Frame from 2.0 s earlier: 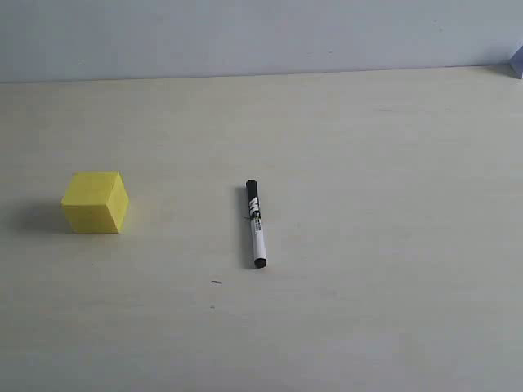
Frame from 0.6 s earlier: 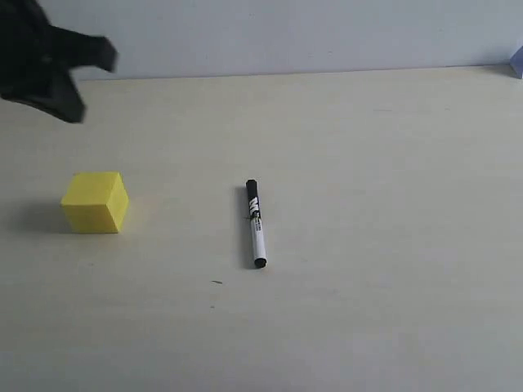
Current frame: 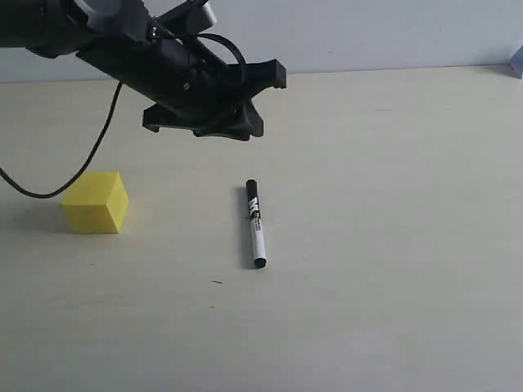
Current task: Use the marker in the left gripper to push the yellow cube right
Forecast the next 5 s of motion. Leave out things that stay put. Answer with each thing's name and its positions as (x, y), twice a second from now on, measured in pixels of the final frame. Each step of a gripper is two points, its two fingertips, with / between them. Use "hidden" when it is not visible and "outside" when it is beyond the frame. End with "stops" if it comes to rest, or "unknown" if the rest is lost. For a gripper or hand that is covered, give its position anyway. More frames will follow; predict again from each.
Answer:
black and white marker: (256, 224) (256, 224) (256, 224) (256, 224) (256, 224) (256, 224) (257, 224) (260, 224) (261, 225) (261, 224) (261, 214)
robot's left gripper: (251, 136)/(265, 132) (228, 147)/(269, 147) (232, 200)/(280, 201) (236, 227)/(281, 228) (239, 228)/(283, 230) (241, 229)/(285, 230) (241, 236)/(284, 237) (255, 236)/(270, 236) (247, 236)/(276, 237) (247, 236)/(276, 237) (254, 236)/(269, 238)

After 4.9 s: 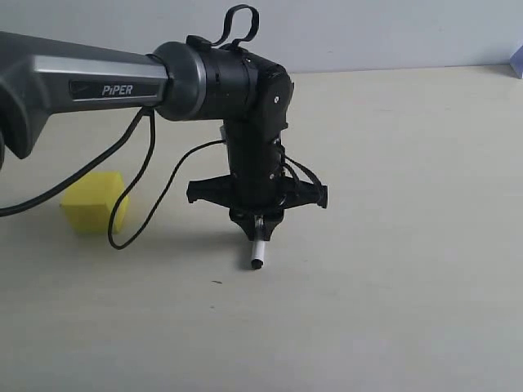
black and white marker: (261, 224) (261, 177) (154, 147) (38, 124) (2, 117) (2, 147) (2, 171) (2, 189) (2, 193) (39, 188) (46, 186)
yellow cube: (96, 203) (96, 203) (96, 203) (96, 203) (96, 203) (96, 203) (96, 203) (96, 203) (96, 203) (118, 204) (129, 205)
robot's left gripper: (254, 236)/(269, 237) (253, 191)/(266, 198) (179, 141)/(191, 151) outside outside outside outside outside outside (32, 181)/(25, 193) (24, 179)/(19, 191)

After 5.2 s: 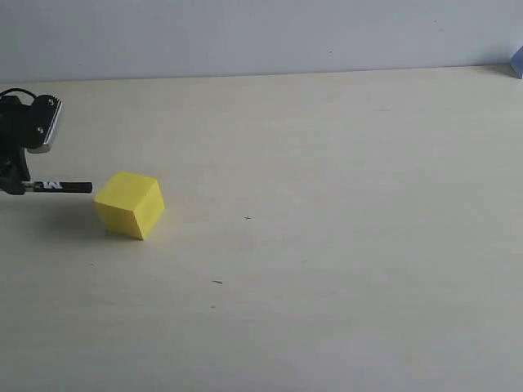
black and white marker: (38, 187) (72, 193) (86, 199) (95, 206) (83, 209) (112, 213) (131, 209) (123, 209) (147, 197) (121, 194) (130, 196)
yellow cube: (129, 205) (153, 207) (164, 208) (171, 208) (188, 208) (195, 208) (224, 206) (224, 206) (224, 206) (224, 206) (233, 203)
robot's left gripper: (23, 181)/(18, 192) (67, 188)/(61, 200) (34, 195)/(28, 206) (78, 199)/(71, 210) (67, 206)/(62, 217) (110, 214)/(106, 226) (114, 210)/(112, 221) (101, 210)/(102, 220) (132, 196)/(133, 207) (105, 190)/(106, 201) (89, 234)/(89, 246)

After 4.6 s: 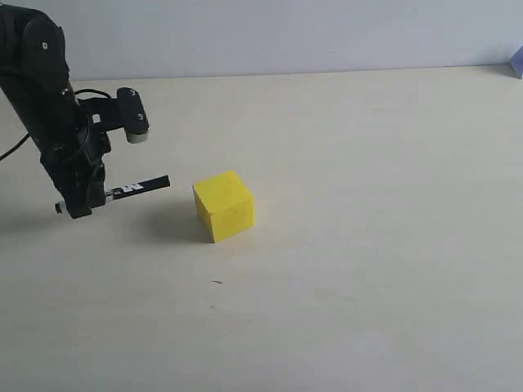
black and white marker: (113, 194) (134, 196) (155, 198) (176, 199) (163, 187) (152, 178) (155, 186) (171, 197) (189, 200) (235, 195) (234, 191)
yellow cube: (224, 206) (235, 202) (246, 199) (257, 195) (258, 195) (260, 194) (260, 194) (264, 194) (286, 194) (314, 190) (322, 189)
robot's left gripper: (98, 194)/(99, 206) (88, 241)/(89, 253) (104, 228)/(105, 240) (159, 203)/(160, 216) (147, 161)/(145, 173) (138, 171)/(135, 182) (137, 184)/(133, 195) (162, 193)/(159, 203) (186, 199)/(183, 210) (218, 190)/(216, 201) (211, 188)/(211, 200)

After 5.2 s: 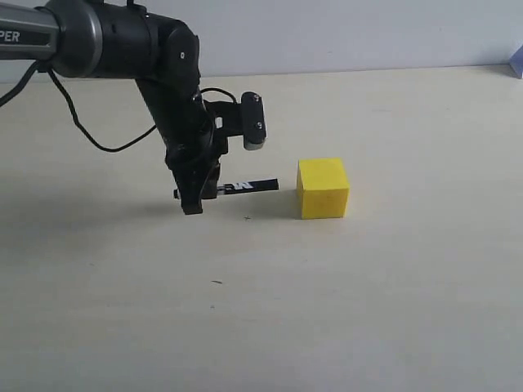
black and white marker: (226, 189) (227, 178) (229, 171) (246, 181) (274, 194) (266, 191) (270, 188) (277, 184) (280, 184) (285, 179) (288, 177)
yellow cube: (322, 189) (322, 189) (322, 189) (327, 189) (348, 189) (349, 189) (355, 189) (363, 188) (369, 187) (382, 186) (389, 185)
robot's left gripper: (212, 187)/(211, 198) (211, 188)/(210, 199) (207, 171)/(206, 182) (221, 176)/(219, 187) (259, 186)/(256, 197) (238, 182)/(238, 192) (277, 196)/(277, 208) (264, 182)/(268, 193) (261, 186)/(265, 197) (297, 187)/(301, 198) (272, 173)/(274, 184)

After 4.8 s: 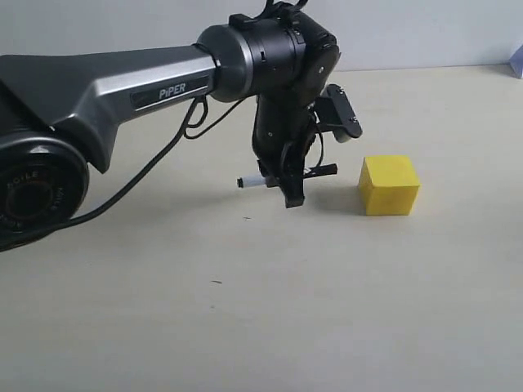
black and white marker: (288, 176) (289, 180) (290, 183) (291, 183) (291, 184) (298, 181) (310, 175) (311, 176) (309, 178) (306, 179) (304, 179)
robot's left gripper: (275, 174)/(278, 185) (274, 177)/(275, 189) (274, 178)/(275, 189) (275, 178)/(276, 190) (275, 178)/(275, 190) (286, 181)/(286, 192) (294, 170)/(294, 181) (294, 171)/(294, 182) (292, 175)/(293, 186) stops

